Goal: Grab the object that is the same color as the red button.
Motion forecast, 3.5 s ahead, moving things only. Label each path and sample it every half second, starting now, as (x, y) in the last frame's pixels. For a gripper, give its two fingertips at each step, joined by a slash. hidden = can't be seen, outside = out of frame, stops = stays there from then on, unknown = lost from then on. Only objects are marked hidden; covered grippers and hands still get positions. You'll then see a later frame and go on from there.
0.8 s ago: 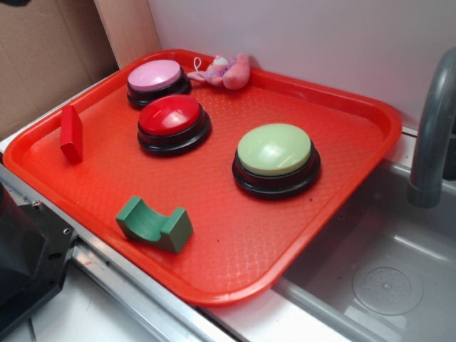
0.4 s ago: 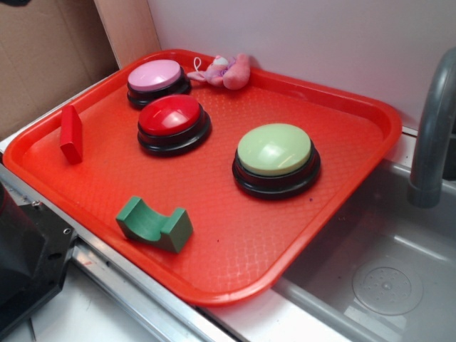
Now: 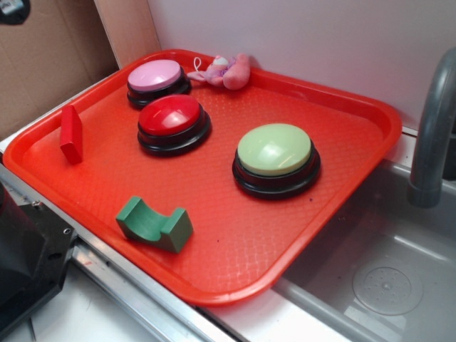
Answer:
red rectangular block: (71, 134) (71, 134) (71, 134) (71, 134) (71, 134) (67, 136) (55, 100) (64, 62)
robot's right gripper: outside/(22, 18) outside/(49, 59) (13, 113)/(66, 95) (34, 137)/(81, 116) (52, 151)/(96, 130) (64, 148)/(91, 137) (57, 114)/(82, 108) (69, 70)/(93, 69)

